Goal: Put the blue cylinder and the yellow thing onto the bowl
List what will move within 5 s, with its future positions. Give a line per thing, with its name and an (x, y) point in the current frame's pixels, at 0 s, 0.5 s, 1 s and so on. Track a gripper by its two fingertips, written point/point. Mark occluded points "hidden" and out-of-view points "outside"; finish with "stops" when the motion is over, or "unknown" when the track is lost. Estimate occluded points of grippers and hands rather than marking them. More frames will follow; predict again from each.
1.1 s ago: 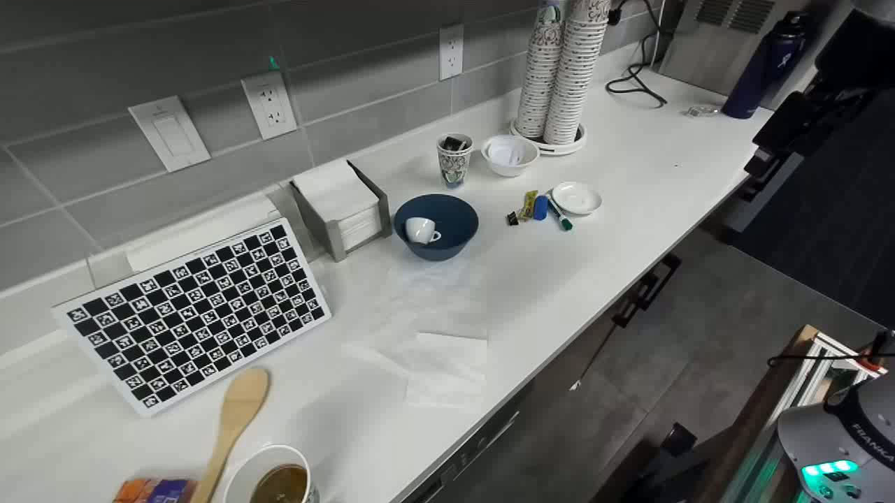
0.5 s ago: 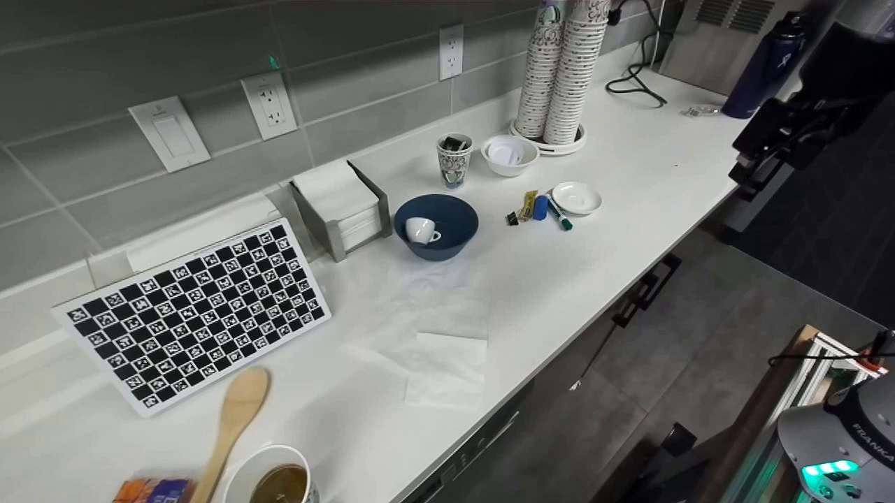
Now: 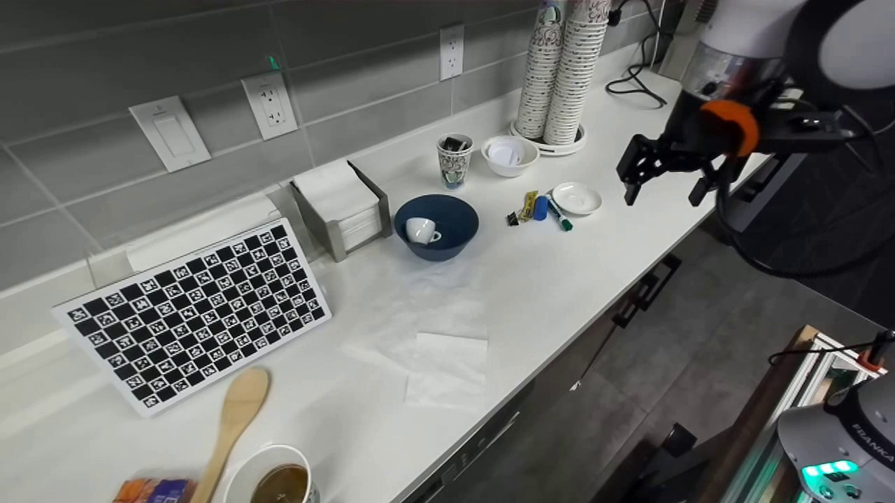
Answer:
yellow packet: (527, 205) (527, 205) (527, 205) (527, 205) (527, 205) (527, 205) (527, 205) (527, 205) (528, 206) (531, 207) (535, 185)
gripper: (691, 201)/(631, 200) (668, 197)/(610, 194) (637, 197)/(584, 191) (596, 207)/(551, 204) (594, 207)/(548, 203) (568, 207)/(528, 201) (559, 197)/(523, 190) (559, 204)/(530, 200) (557, 209)/(533, 206) (551, 212)/(538, 210) (549, 193)/(535, 191)

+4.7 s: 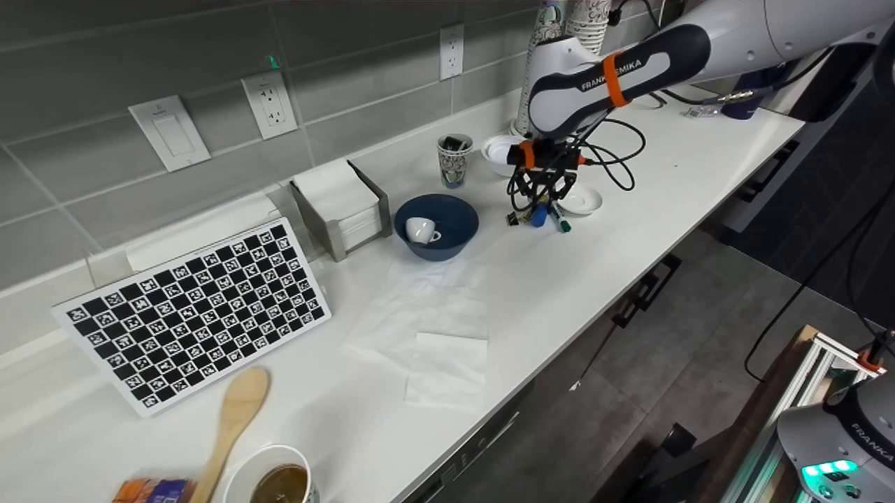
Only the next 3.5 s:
blue cylinder: (540, 215) (544, 174) (568, 170) (584, 182) (580, 196) stops
yellow packet: (531, 207) (538, 166) (563, 161) (579, 173) (576, 186) stops
gripper: (550, 211)/(537, 209) (554, 171)/(540, 168) (581, 164)/(568, 161) (598, 179)/(585, 177) (592, 196)/(579, 194) (588, 194)/(576, 192) (591, 195)/(578, 193) (597, 185)/(567, 180)

